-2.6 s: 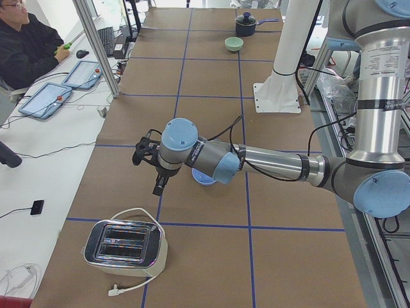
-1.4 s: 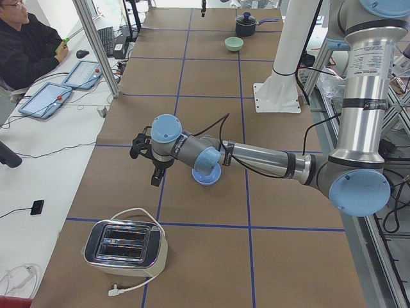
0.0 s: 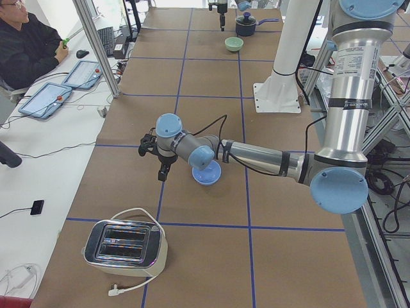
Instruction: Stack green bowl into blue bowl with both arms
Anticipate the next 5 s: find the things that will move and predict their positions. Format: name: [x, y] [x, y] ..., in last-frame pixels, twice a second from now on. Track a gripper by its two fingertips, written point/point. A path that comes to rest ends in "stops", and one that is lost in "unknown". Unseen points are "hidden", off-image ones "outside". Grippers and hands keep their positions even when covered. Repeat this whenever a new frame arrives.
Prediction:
blue bowl: [206, 173] [206, 173] [206, 173] [206, 173] [206, 173] [206, 173] [206, 173] hidden hidden [191, 103] [192, 101]
robot's left gripper: [164, 179]/[171, 161] [170, 181]/[177, 163] [180, 184]/[186, 167] [188, 192]/[194, 175] [196, 191]/[201, 175] [198, 190]/[202, 177] [199, 184]/[200, 182] [194, 173]/[194, 173] [185, 138]/[186, 137] [192, 114]/[192, 114] [192, 109]/[192, 108]
robot's right gripper: [221, 32]/[220, 29] [228, 31]/[226, 28] [230, 32]/[228, 29] [230, 33]/[228, 30] [230, 33]/[228, 30] [230, 33]/[228, 30] [230, 33]/[228, 30] [230, 34]/[228, 31] [230, 37]/[228, 34] [230, 40]/[228, 37] [230, 43]/[229, 41]

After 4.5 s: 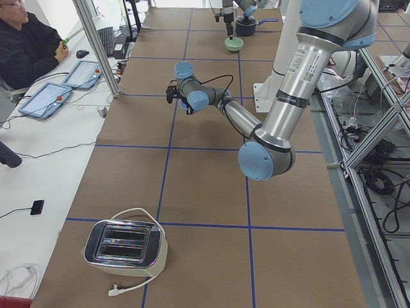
blue bowl: [191, 103] [192, 100] [194, 97] [196, 95] [198, 93] [201, 91] [202, 92] stops
green bowl: [234, 44] [233, 45] [232, 46] [226, 45] [221, 44] [216, 44] [216, 43] [215, 43] [210, 47] [202, 54] [200, 63]
robot's left gripper: [192, 114]/[192, 113] [192, 109]/[192, 108] [194, 106]/[194, 106] [200, 103]/[200, 103] [201, 99]/[201, 99] [202, 99]/[202, 99] [202, 100]/[202, 100] [204, 100]/[204, 100] [201, 101]/[201, 91] [182, 112]/[184, 98] [172, 141]/[179, 124]
robot's right gripper: [230, 40]/[228, 37] [230, 43]/[229, 41] [229, 43]/[229, 43] [225, 43]/[225, 43] [217, 42]/[217, 42] [215, 42]/[215, 42] [214, 42]/[214, 42] [214, 42]/[214, 42] [210, 42]/[210, 42] [200, 50]/[200, 50] [200, 63]/[200, 62]

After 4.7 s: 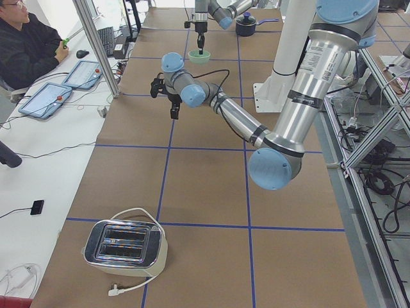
green bowl: [199, 56] [201, 66] [203, 76] [203, 80] [202, 83] [203, 85] [204, 87] stops
robot's left gripper: [176, 120]/[180, 105] [171, 149]/[179, 133] [169, 163]/[178, 146] [169, 165]/[178, 148] [167, 167]/[177, 149] [163, 174]/[173, 156] [167, 184]/[177, 165] stops
robot's right gripper: [199, 55]/[199, 55] [201, 66]/[201, 66] [203, 74]/[203, 73] [201, 77]/[201, 77] [201, 80]/[201, 80] [202, 82]/[202, 81] [202, 83]/[202, 83] [202, 83]/[202, 83] [202, 84]/[202, 82] [200, 82]/[201, 78] [187, 67]/[189, 64]

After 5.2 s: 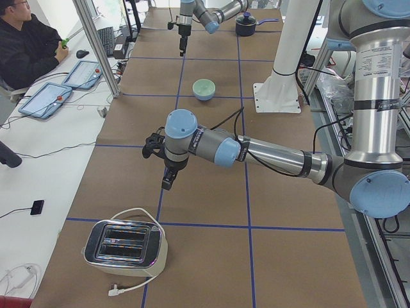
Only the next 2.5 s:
robot's left gripper: [168, 187]/[178, 167] [169, 189]/[178, 170] [168, 197]/[178, 177] [169, 200]/[179, 179] stops
robot's right gripper: [180, 56]/[182, 53] [173, 33]/[175, 29] [177, 19]/[177, 14] [184, 12]/[184, 7] [187, 7]/[186, 3] [187, 6]/[186, 2]

